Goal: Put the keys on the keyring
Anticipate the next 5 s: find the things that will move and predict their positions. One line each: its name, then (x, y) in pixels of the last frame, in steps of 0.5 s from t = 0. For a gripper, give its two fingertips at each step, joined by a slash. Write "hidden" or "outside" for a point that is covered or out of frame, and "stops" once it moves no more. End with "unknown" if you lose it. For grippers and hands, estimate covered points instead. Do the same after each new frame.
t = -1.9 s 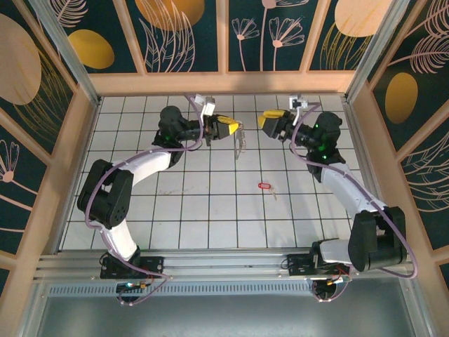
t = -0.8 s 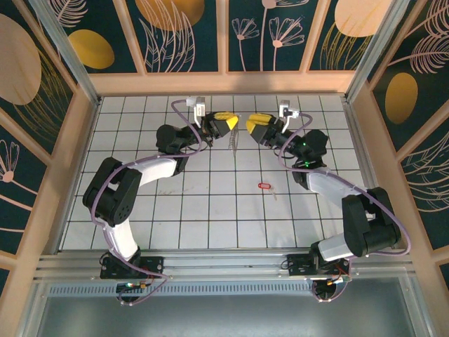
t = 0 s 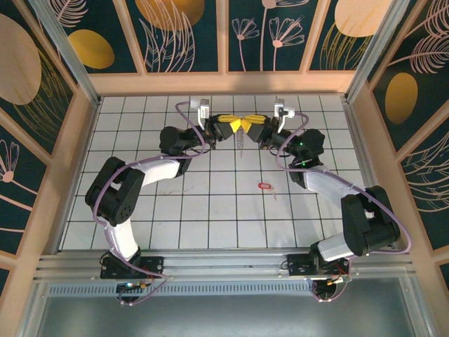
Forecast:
robot's left gripper: (241, 121)/(241, 121) (242, 120)/(242, 120) (236, 109)/(238, 116) (237, 113)/(239, 121) (239, 121)/(240, 128) (241, 119)/(242, 126) (243, 122)/(244, 125) (243, 124)/(243, 124) (238, 126)/(238, 127) (235, 125)/(235, 125) (235, 124)/(236, 124)
robot's right gripper: (243, 121)/(244, 119) (245, 119)/(245, 119) (251, 117)/(251, 116) (247, 116)/(247, 116) (246, 121)/(246, 121) (245, 122)/(245, 122) (245, 122)/(245, 122) (245, 122)/(245, 122) (263, 122)/(268, 118) (273, 150)/(280, 151) (276, 159)/(284, 161)

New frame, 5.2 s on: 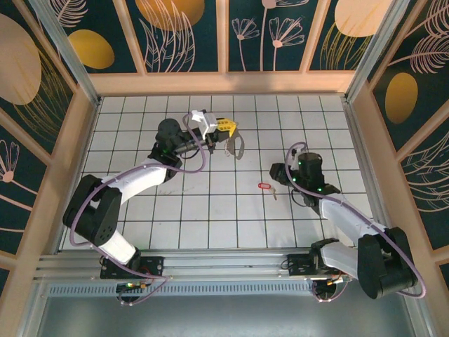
robot's right gripper: (273, 168)/(282, 170) (269, 183)/(277, 184) (268, 183)/(273, 183) (270, 183)/(273, 183) (268, 183)/(273, 183) (269, 183)/(273, 184) (270, 184)/(272, 184) (271, 185)/(271, 185) (271, 185)/(272, 185) (271, 185)/(273, 185) (273, 180)/(273, 180)

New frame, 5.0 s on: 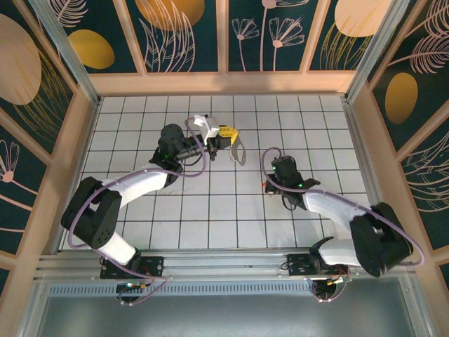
metal keyring holder with rings: (239, 150) (239, 150) (240, 151) (242, 151) (245, 154) (247, 156) (250, 158) (251, 159) stops
key with red tag: (267, 186) (266, 168) (264, 153) (259, 153) (259, 150) (257, 150) (256, 150) (255, 148) (256, 148) (256, 143) (257, 148)
robot's left gripper: (237, 132)/(237, 132) (238, 133)/(238, 133) (239, 135)/(239, 135) (241, 135)/(242, 135) (246, 138)/(246, 138) (249, 142)/(250, 142) (252, 143)/(252, 143) (252, 143)/(252, 143) (252, 142)/(252, 142) (253, 137)/(253, 137) (255, 139)/(255, 139)
robot's right gripper: (273, 180)/(273, 180) (272, 158)/(272, 158) (267, 146)/(267, 146) (264, 144)/(264, 144) (261, 140)/(262, 140) (256, 140)/(256, 140) (255, 139)/(255, 139) (258, 139)/(258, 139) (258, 141)/(258, 141) (262, 146)/(267, 144) (267, 142)/(272, 140)

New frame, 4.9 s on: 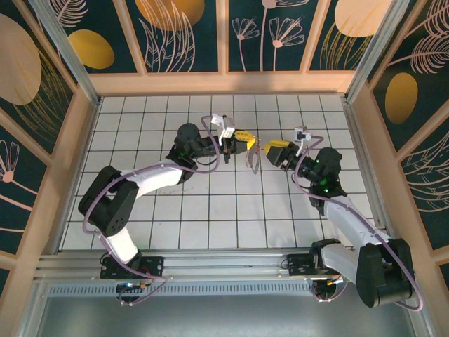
metal keyring holder with rings: (253, 156) (250, 153) (247, 151) (245, 149) (244, 147) (244, 146) (245, 146) stops
key with red tag: (257, 149) (255, 146) (253, 143) (252, 140) (251, 140) (251, 140) (250, 140) stops
robot's left gripper: (254, 138)/(255, 139) (250, 133)/(250, 133) (249, 132)/(249, 132) (249, 131)/(249, 131) (249, 130)/(249, 131) (248, 130)/(248, 130) (247, 129)/(247, 129) (247, 128)/(247, 128) (247, 126)/(247, 126) stops
robot's right gripper: (265, 145)/(270, 142) (271, 132)/(276, 130) (260, 130)/(263, 128) (258, 131)/(259, 131) (255, 133)/(257, 132) (255, 134)/(255, 134) (251, 137)/(252, 136) (262, 132)/(266, 130) (250, 126)/(254, 124) stops

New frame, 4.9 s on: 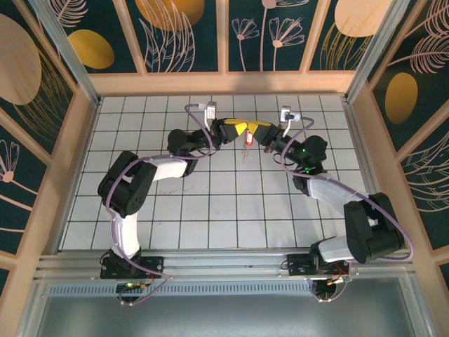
robot's left gripper: (246, 124)/(246, 124) (237, 113)/(237, 117) (239, 112)/(240, 117) (239, 112)/(240, 118) (241, 115)/(241, 120) (241, 116)/(241, 121) (243, 118)/(243, 121) (243, 119)/(243, 119) (243, 120)/(243, 120) (245, 120)/(245, 121) (246, 122)/(246, 122)

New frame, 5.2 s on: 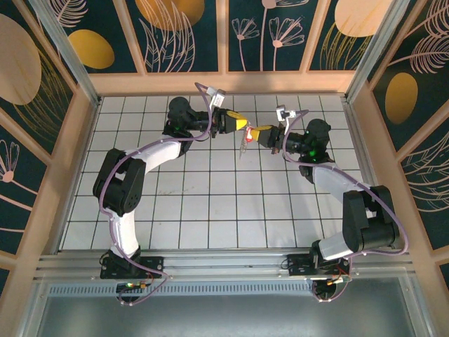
metal keyring holder with rings: (244, 141) (235, 140) (235, 136) (235, 142) (231, 138) (250, 138) (238, 138) (239, 139) (235, 140) (242, 139) (248, 138)
robot's right gripper: (252, 132)/(252, 132) (246, 133)/(247, 133) (246, 132)/(246, 132) (247, 129)/(247, 129) (244, 129)/(244, 129) (253, 135)/(255, 133) (260, 130)/(264, 128) (255, 117)/(257, 116) (248, 124)/(249, 123) (260, 118)/(263, 117) (258, 114)/(261, 112)

